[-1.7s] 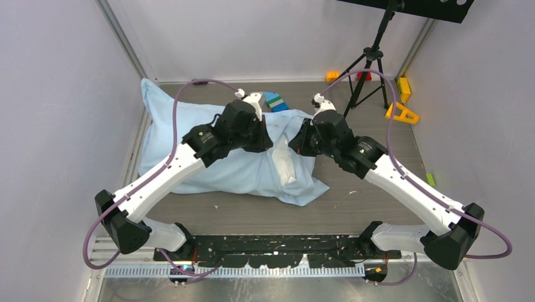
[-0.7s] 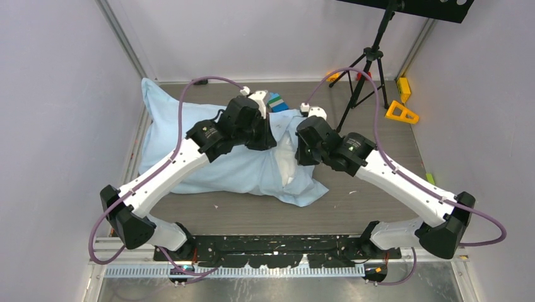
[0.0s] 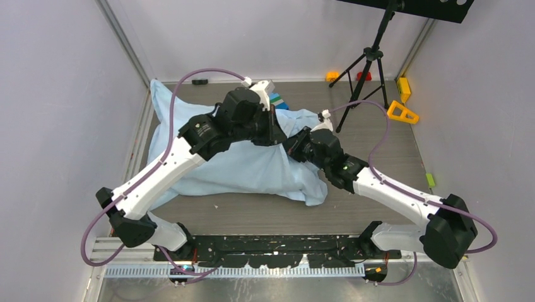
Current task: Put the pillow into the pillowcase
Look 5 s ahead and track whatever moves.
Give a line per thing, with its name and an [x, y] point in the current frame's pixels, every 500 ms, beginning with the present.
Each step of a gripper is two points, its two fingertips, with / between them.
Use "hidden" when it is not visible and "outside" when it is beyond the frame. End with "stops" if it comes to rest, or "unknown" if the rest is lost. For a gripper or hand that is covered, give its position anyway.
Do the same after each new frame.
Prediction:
light blue pillowcase: [232, 152] [233, 153] [234, 154] [235, 155] [239, 156] [240, 155] [238, 146] [235, 137] [233, 131] stops
white pillow: hidden hidden hidden hidden [239, 157] hidden hidden hidden [226, 132] stops
robot's left gripper: [287, 138]/[288, 139] [300, 129]/[301, 129] [298, 142]/[298, 142] [300, 140]/[300, 140] [306, 161]/[318, 160] [279, 144]/[297, 146] [234, 146]/[245, 141] [234, 105]/[252, 98] [255, 143]/[277, 148] [253, 161]/[264, 165] [258, 159]/[259, 159]
robot's right gripper: [278, 144]/[278, 144] [268, 143]/[268, 143] [277, 133]/[284, 138] [301, 136]/[312, 142] [321, 137]/[337, 143] [317, 137]/[333, 142] [293, 161]/[299, 161] [277, 147]/[295, 147] [306, 149]/[320, 151] [287, 170]/[303, 169] [267, 178]/[279, 176]

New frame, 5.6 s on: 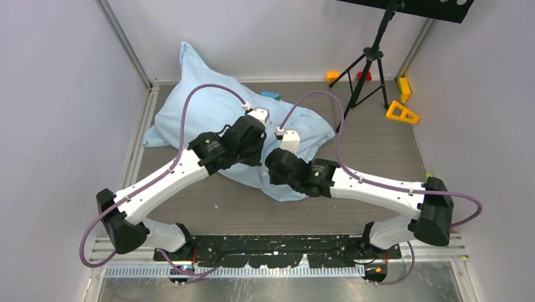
light blue pillowcase: [233, 129] [246, 142] [238, 139] [239, 140] [237, 141] [229, 136] [231, 136] [232, 136] [232, 136] [232, 136] [237, 133]
robot's left gripper: [259, 156]/[260, 157] [266, 132]/[267, 132] [269, 144]/[270, 144] [283, 152]/[284, 152] [275, 173]/[276, 173] [247, 162]/[248, 162] [253, 151]/[267, 153] [230, 215]/[248, 218] [218, 221]/[237, 218] [218, 216]/[235, 212] [220, 210]/[236, 205]
robot's right gripper: [271, 171]/[271, 171] [260, 149]/[260, 149] [252, 161]/[257, 162] [275, 158]/[283, 160] [290, 129]/[304, 132] [272, 152]/[284, 152] [293, 136]/[308, 139] [294, 131]/[311, 134] [283, 131]/[299, 131] [284, 129]/[291, 129] [312, 125]/[312, 125]

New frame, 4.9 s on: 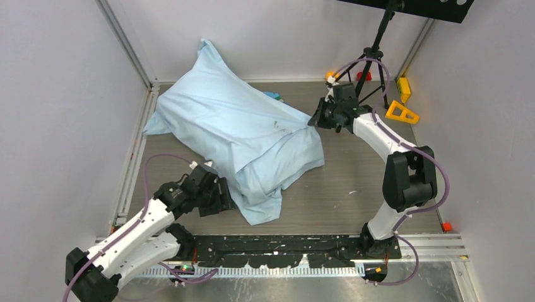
light blue pillowcase: [236, 133] [244, 133] [246, 133] [250, 134] [258, 141] [264, 148] stops
robot's left gripper: [219, 211]/[234, 206] [240, 206]/[250, 199] [258, 199]/[263, 195] [229, 172]/[229, 171] [232, 201]/[233, 201] [250, 201]/[263, 205] [282, 176]/[296, 184] [283, 169]/[290, 173] [291, 170]/[291, 170] [285, 173]/[286, 174] [292, 176]/[293, 176]
robot's right gripper: [310, 124]/[310, 124] [318, 131]/[318, 131] [318, 131]/[318, 131] [337, 111]/[337, 111] [338, 122]/[338, 123] [346, 115]/[359, 120] [339, 139]/[350, 144] [323, 158]/[332, 161] [301, 169]/[312, 172] [287, 183]/[296, 184] [291, 169]/[291, 169]

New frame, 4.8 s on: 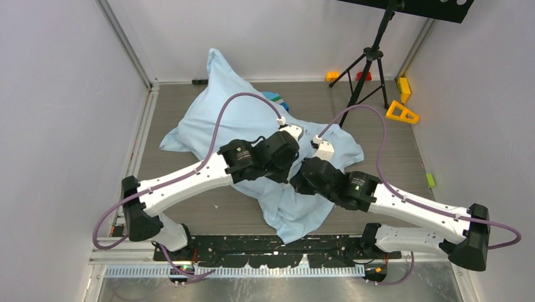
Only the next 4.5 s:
light blue pillowcase: [262, 148] [261, 146] [264, 150] [264, 150] [264, 150] [264, 151] [264, 151] [268, 151] [272, 152] [276, 152]
robot's left gripper: [287, 175]/[288, 175] [300, 179]/[301, 180] [308, 181]/[309, 181] [308, 183]/[308, 183] [312, 182]/[312, 182] [309, 195]/[310, 195] [310, 193]/[311, 193] [301, 174]/[317, 178] [259, 142]/[284, 144] [228, 135]/[256, 137]
robot's right gripper: [292, 180]/[292, 180] [286, 163]/[286, 163] [293, 162]/[300, 166] [304, 167]/[310, 170] [321, 160]/[324, 162] [318, 141]/[329, 145] [319, 145]/[328, 150] [317, 129]/[328, 134] [324, 111]/[343, 120] [338, 114]/[358, 124]

